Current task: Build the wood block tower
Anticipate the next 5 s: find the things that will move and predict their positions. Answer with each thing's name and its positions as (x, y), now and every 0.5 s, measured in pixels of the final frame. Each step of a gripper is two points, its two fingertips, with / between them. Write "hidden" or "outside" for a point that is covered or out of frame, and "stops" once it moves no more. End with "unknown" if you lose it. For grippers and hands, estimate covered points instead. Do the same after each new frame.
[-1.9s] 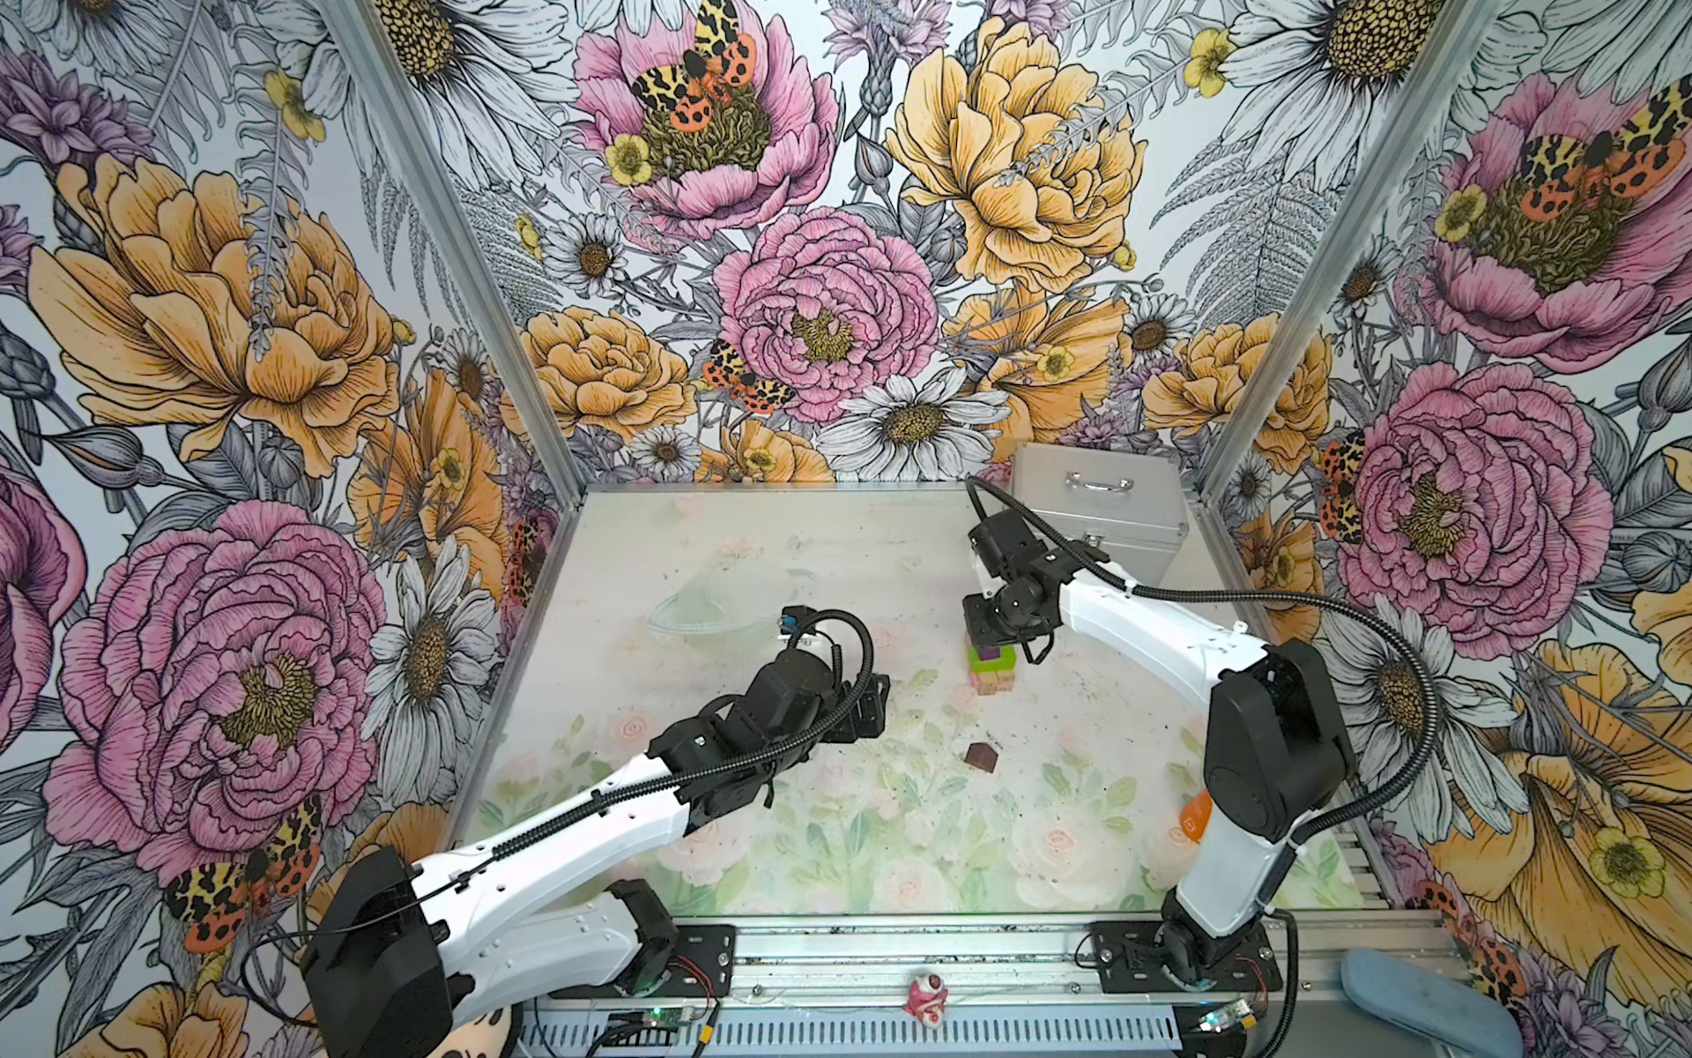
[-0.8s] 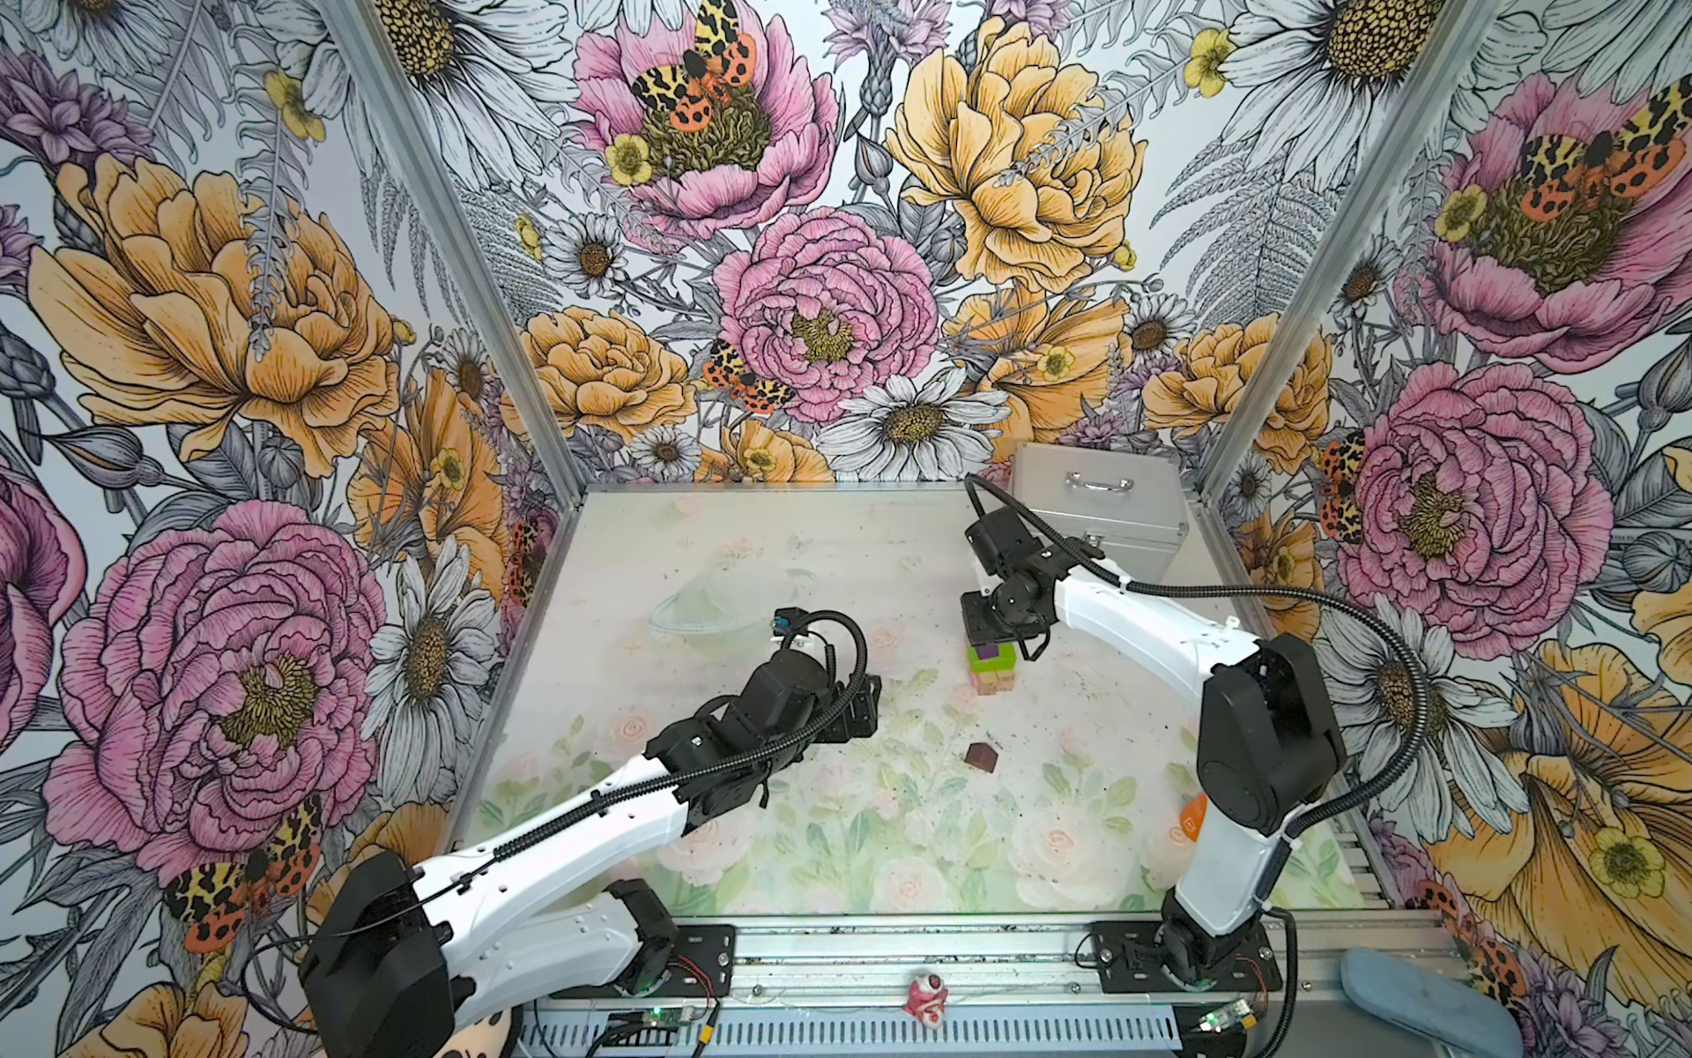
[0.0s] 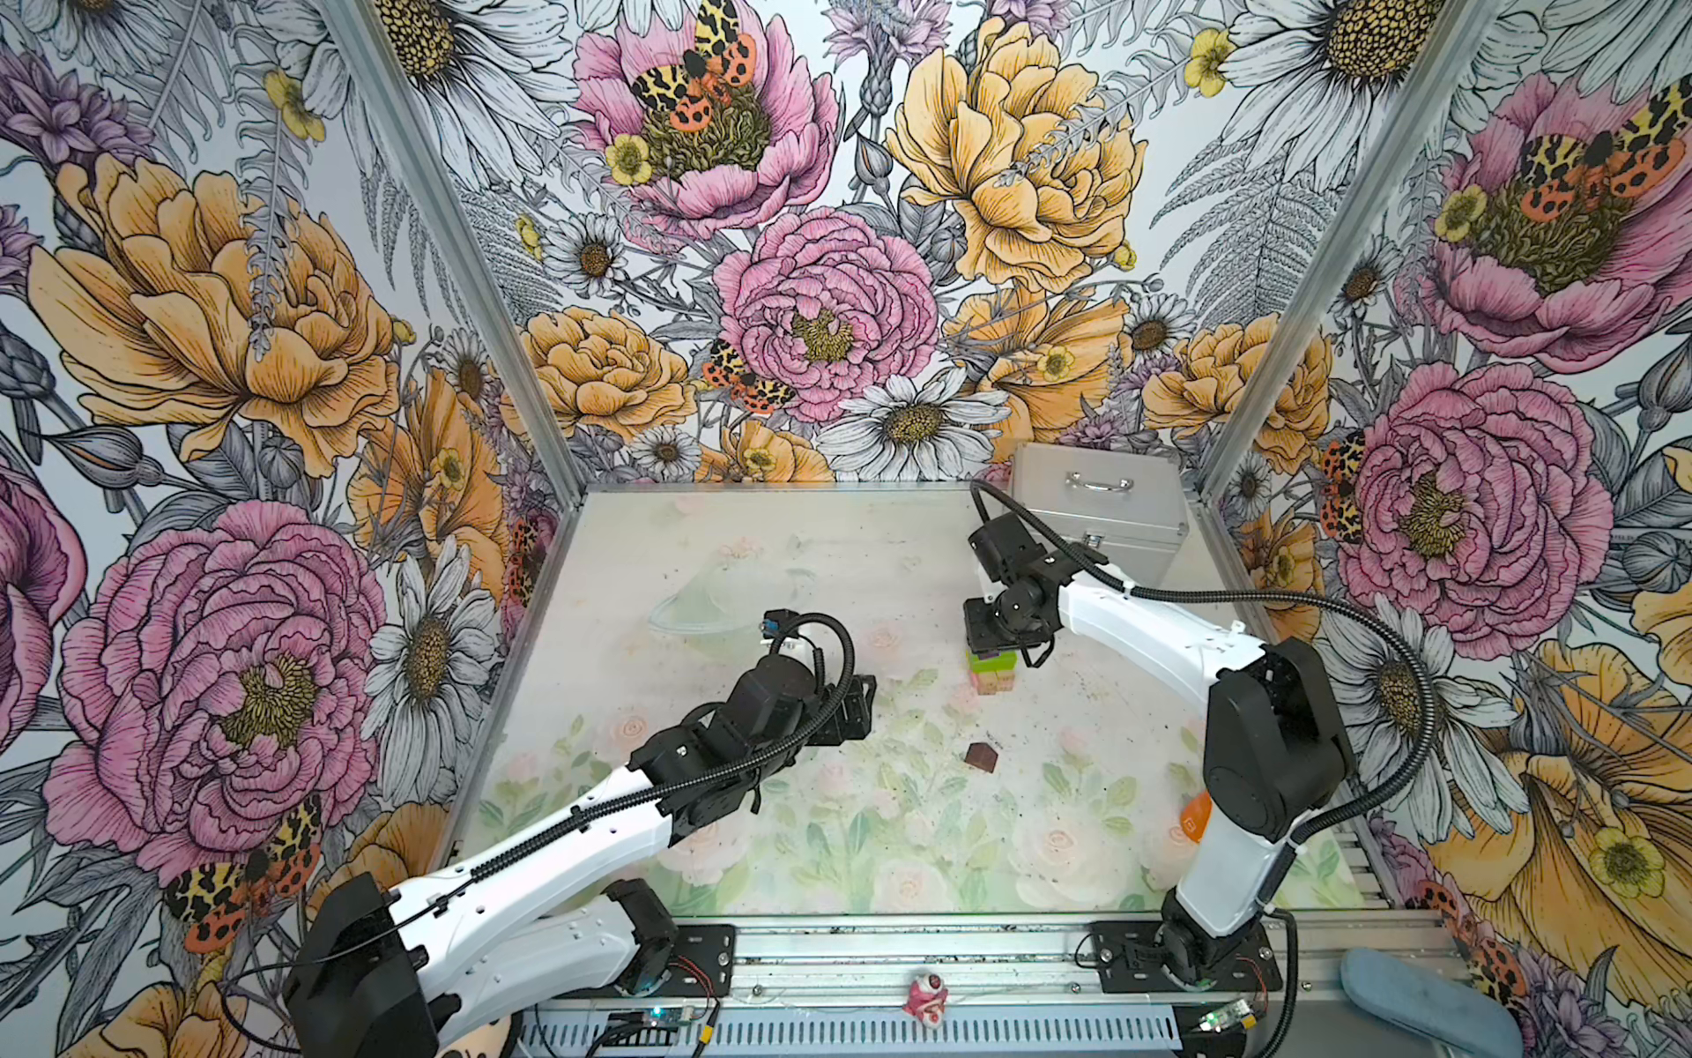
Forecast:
robot's left gripper: (807, 685)/(873, 682) (803, 688)/(869, 685) (800, 690)/(867, 687) (797, 689)/(864, 686) (791, 691)/(857, 686) (805, 713)/(874, 714) (847, 773)/(920, 793) (832, 777)/(907, 794) (801, 768)/(873, 778) (786, 764)/(856, 770) (780, 766)/(849, 772)
robot's right gripper: (970, 641)/(1000, 638) (968, 646)/(998, 643) (968, 647)/(998, 643) (969, 650)/(999, 647) (972, 644)/(1003, 641) (1014, 678)/(1049, 673) (1003, 736)/(1049, 726) (979, 765)/(1022, 753) (978, 763)/(1009, 751) (963, 760)/(997, 743) (958, 767)/(987, 750)

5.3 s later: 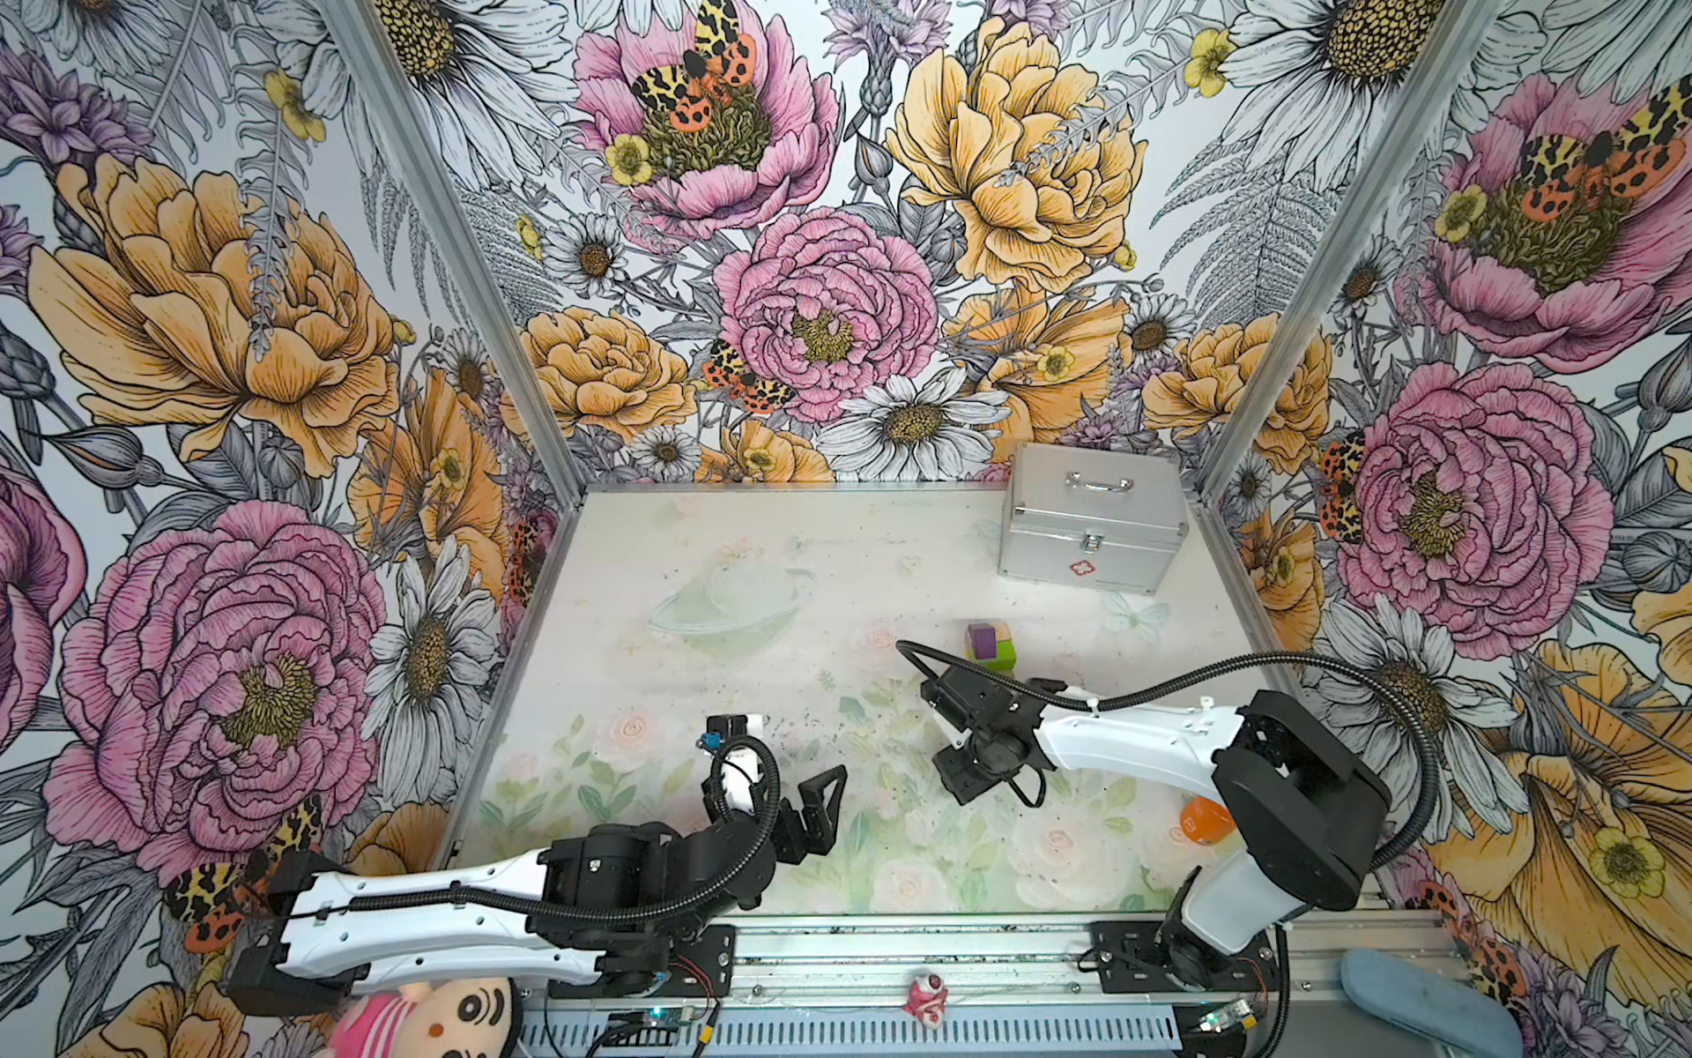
robot's left gripper: (776, 766)/(844, 772) (772, 766)/(840, 773) (768, 766)/(837, 773) (769, 759)/(839, 766) (766, 745)/(839, 750) (757, 730)/(830, 731) (755, 724)/(828, 723) stops
robot's right gripper: (947, 784)/(976, 765) (950, 776)/(973, 763) (953, 771)/(973, 761) (981, 729)/(1003, 722) (1019, 673)/(1041, 669) (1011, 641)/(1032, 640) (1004, 632)/(1024, 631) stops

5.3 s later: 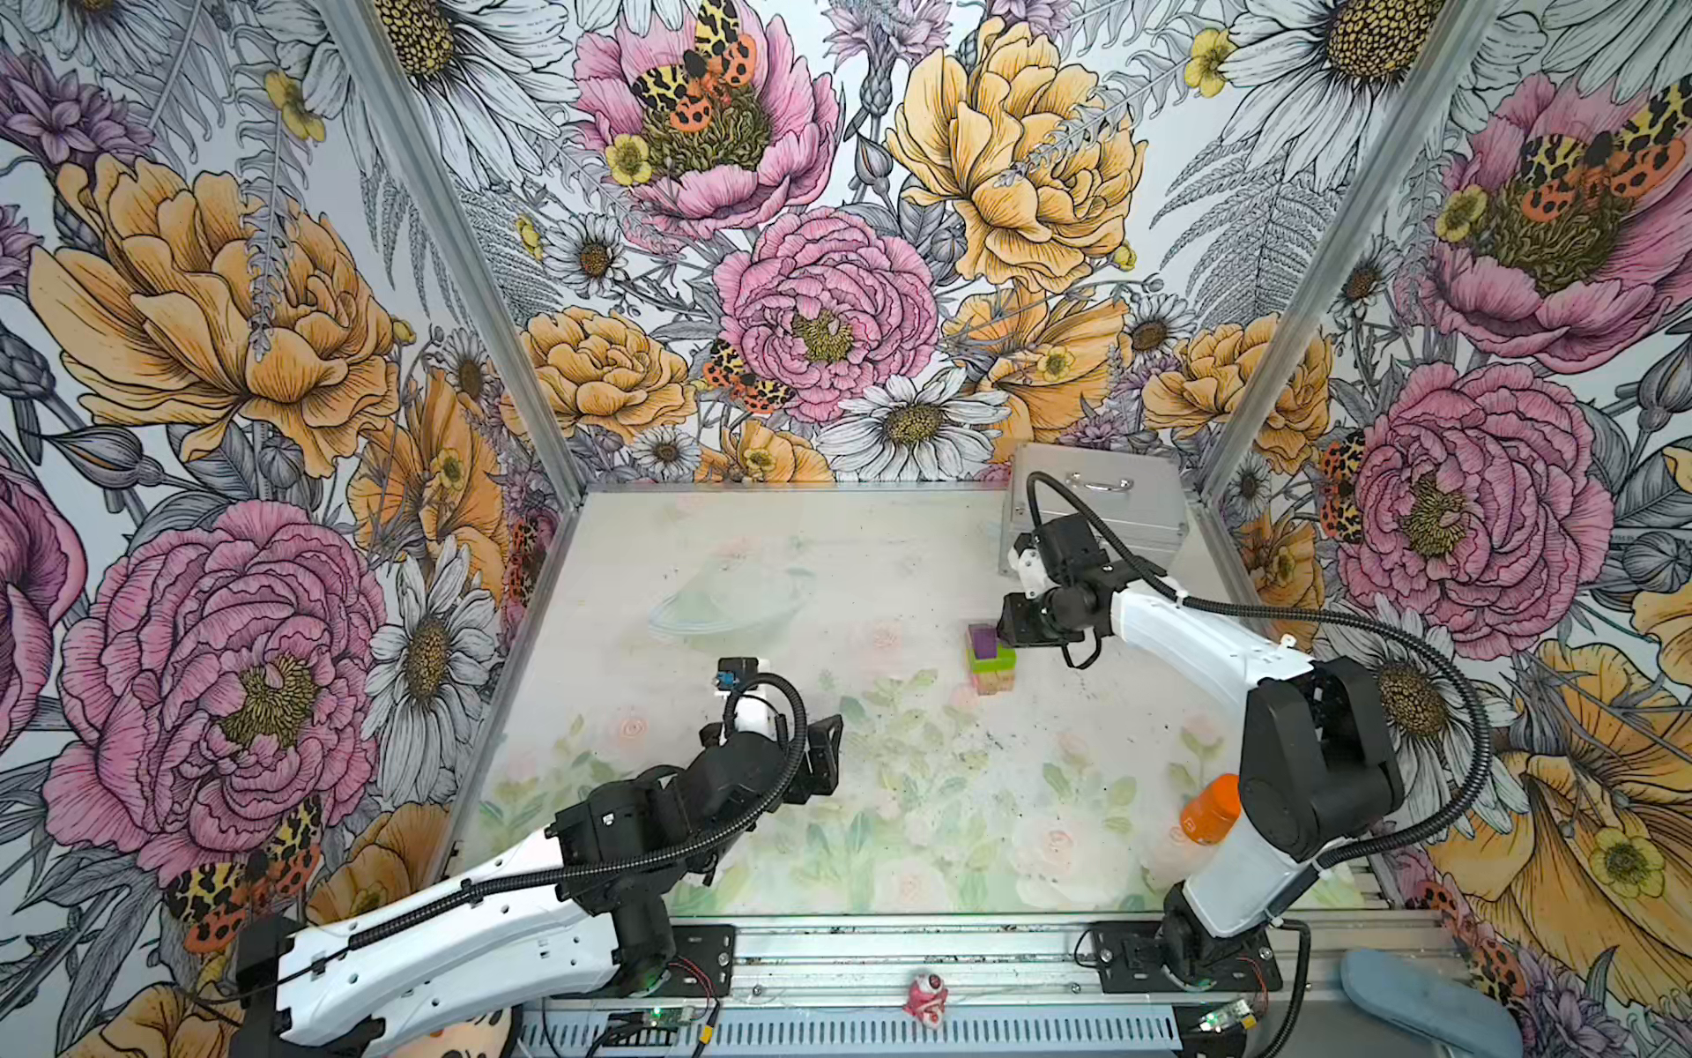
robot's right gripper: (1000, 632)/(1021, 632) (999, 633)/(1020, 633) (998, 634)/(1021, 634) (997, 634)/(1021, 633) (999, 631)/(1023, 631) (1019, 610)/(1036, 611) (1040, 620)/(1055, 623) (1031, 633)/(1045, 635) (1020, 638)/(1034, 640) stops

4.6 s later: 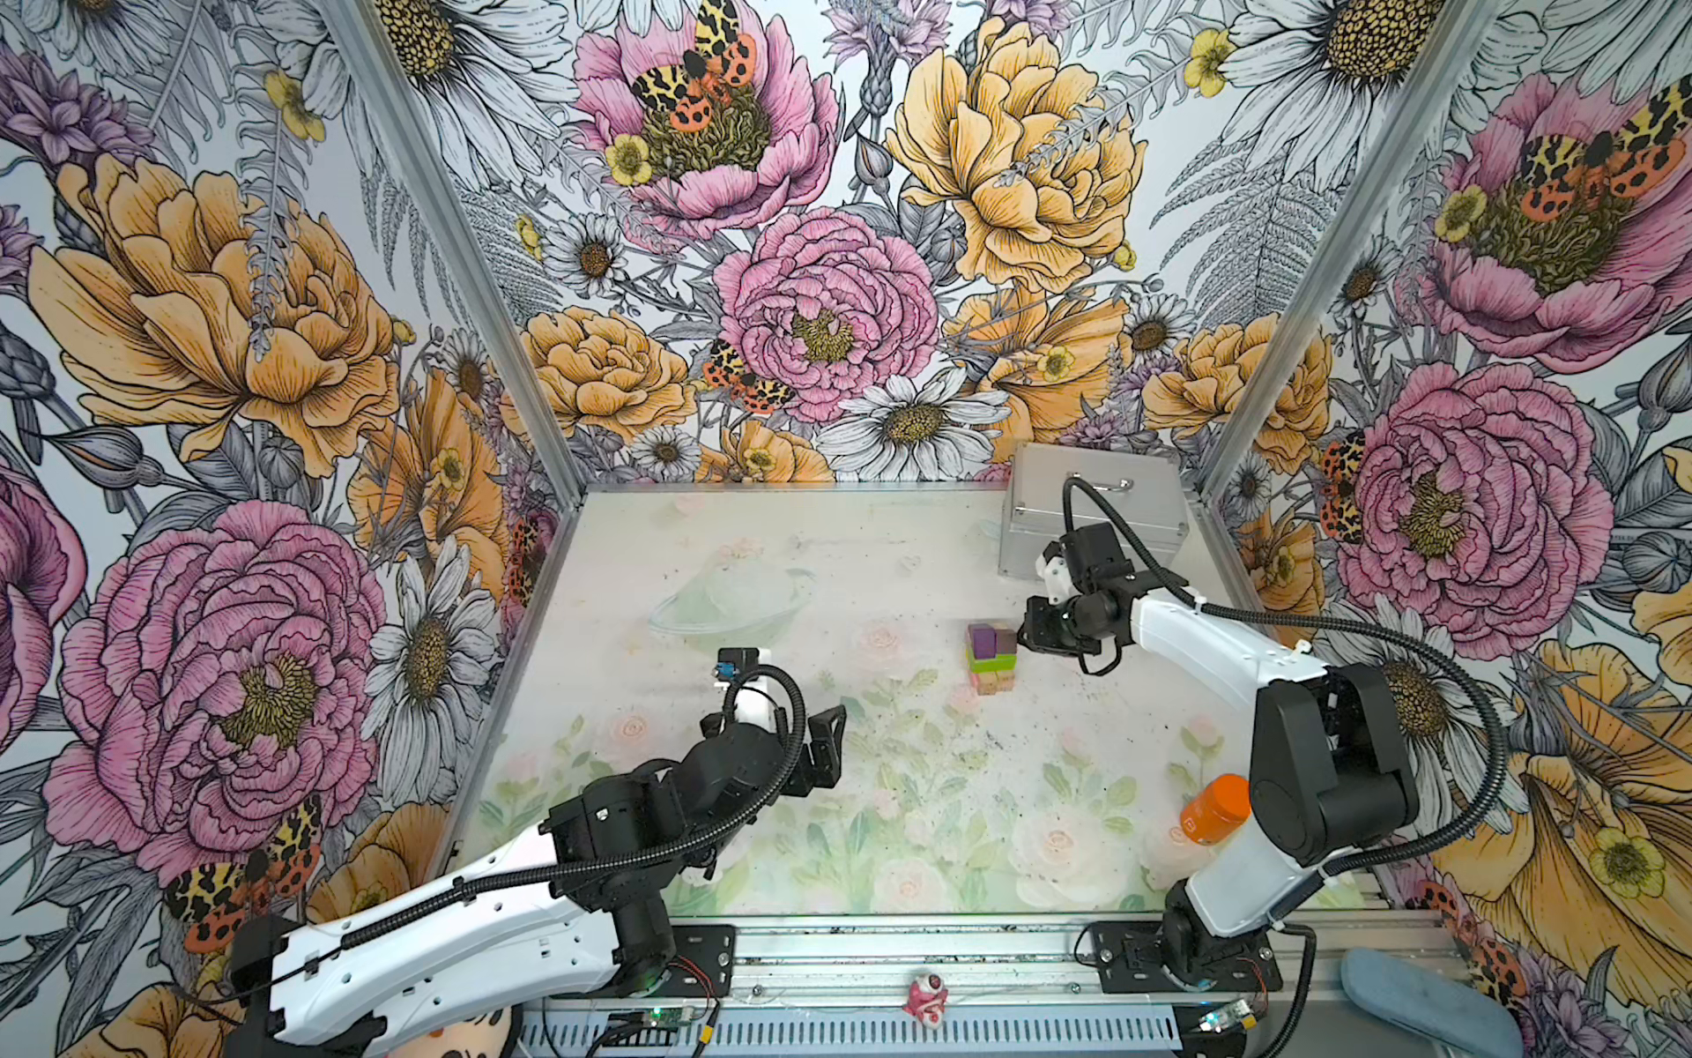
robot's left gripper: (769, 709)/(843, 712) (769, 709)/(843, 712) (760, 699)/(835, 699) (676, 673)/(754, 661) (615, 662)/(691, 643) (595, 662)/(665, 640) (609, 630)/(677, 611) (621, 622)/(688, 609) stops
robot's right gripper: (1019, 638)/(1034, 641) (1015, 632)/(1031, 634) (1024, 612)/(1081, 622) (1116, 625)/(1189, 647) (1133, 666)/(1206, 687) (1131, 641)/(1200, 664) (1138, 624)/(1206, 646) (1121, 608)/(1189, 622) (1102, 615)/(1169, 621) stops

